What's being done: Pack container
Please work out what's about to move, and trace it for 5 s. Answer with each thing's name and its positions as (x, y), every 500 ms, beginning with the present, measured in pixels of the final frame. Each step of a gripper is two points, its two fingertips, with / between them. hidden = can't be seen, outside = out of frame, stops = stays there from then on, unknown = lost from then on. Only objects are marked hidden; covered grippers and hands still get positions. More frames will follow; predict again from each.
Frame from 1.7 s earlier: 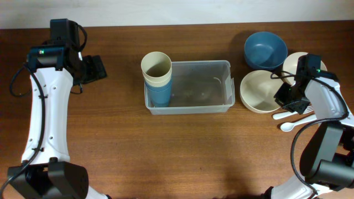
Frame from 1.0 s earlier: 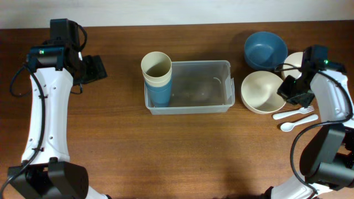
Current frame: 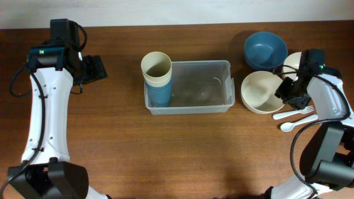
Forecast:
cream bowl: (263, 92) (263, 92) (260, 91) (258, 88) (258, 88) (258, 89) (259, 89) (259, 86) (264, 81) (265, 74) (252, 60)
robot's right gripper: (278, 97)/(289, 104) (276, 102)/(283, 107) (279, 102)/(279, 102) (276, 100)/(276, 100) (280, 100)/(280, 100) (277, 98)/(281, 101) (273, 99)/(275, 101) (272, 99)/(272, 99) (281, 95)/(281, 95) (286, 87)/(286, 87) (271, 72)/(271, 72)

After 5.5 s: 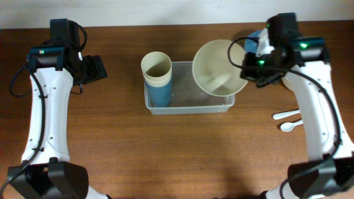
cream bowl: (220, 68) (213, 71) (203, 77) (202, 80) (201, 82) (201, 81) (201, 84) (201, 87) stops
robot's right gripper: (241, 75)/(241, 75) (233, 78)/(233, 78) (223, 82)/(223, 82) (222, 85)/(222, 85) (221, 86)/(221, 86) (221, 85)/(221, 85) (220, 87)/(221, 87) (218, 90)/(221, 91) (216, 90)/(221, 91) (213, 77)/(220, 79) (235, 49)/(253, 56)

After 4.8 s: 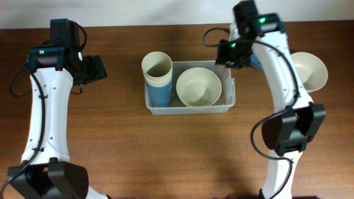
cream bowl: (305, 72) (304, 72) (303, 72) (303, 72) (303, 72) (303, 72) (300, 72) (300, 74) (312, 79) (321, 74) (293, 62)
robot's right gripper: (218, 62)/(226, 65) (285, 55)/(307, 68) (304, 81)/(324, 100) (310, 72)/(329, 92) (306, 82)/(324, 101) (307, 82)/(319, 96) (310, 91)/(310, 91) (308, 91)/(308, 91) (324, 101)/(324, 101) (323, 96)/(323, 96) (344, 75)/(344, 75)

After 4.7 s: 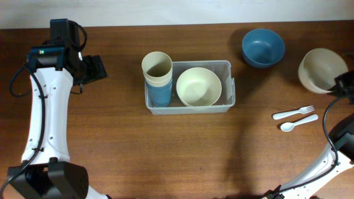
cream bowl: (323, 71) (278, 58) (232, 45) (213, 60) (206, 72) (203, 76) (200, 76) (198, 78) (198, 84) stops
robot's right gripper: (330, 90)/(330, 90) (335, 64)/(335, 64) (255, 50)/(255, 50) (227, 69)/(227, 69) (226, 77)/(226, 77) (224, 81)/(224, 81) (219, 80)/(219, 80) (218, 81)/(218, 81) (216, 83)/(219, 84) (218, 84)/(223, 85) (232, 59)/(238, 60)

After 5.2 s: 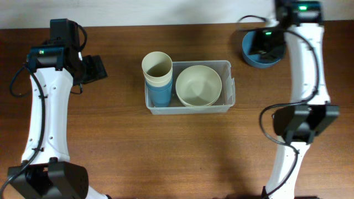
blue bowl: (263, 48) (263, 48) (263, 48) (263, 48) (263, 48) (263, 48) (262, 48) (257, 50) (260, 46) (265, 45) (270, 37)
robot's right gripper: (251, 53)/(259, 57) (266, 43)/(286, 57) (261, 49)/(279, 64) (260, 51)/(277, 68) (258, 57)/(274, 74) (263, 61)/(270, 69) (265, 61)/(270, 67) (268, 64)/(268, 64) (268, 60)/(268, 60) (274, 62)/(274, 62) (280, 55)/(280, 55)

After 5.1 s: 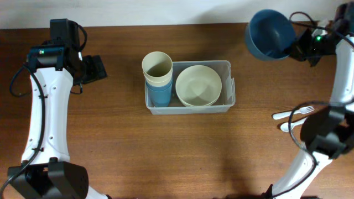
blue bowl: (270, 35) (238, 52) (210, 67) (207, 71) (204, 76) (202, 80) (199, 84) stops
robot's right gripper: (283, 52)/(283, 52) (259, 63)/(259, 63) (231, 68)/(231, 68) (226, 74)/(226, 74) (224, 78)/(224, 78) (218, 78)/(221, 78) (216, 77)/(223, 78) (257, 56)/(284, 65) (292, 85)/(317, 103) (309, 107)/(327, 130) (304, 114)/(320, 137)

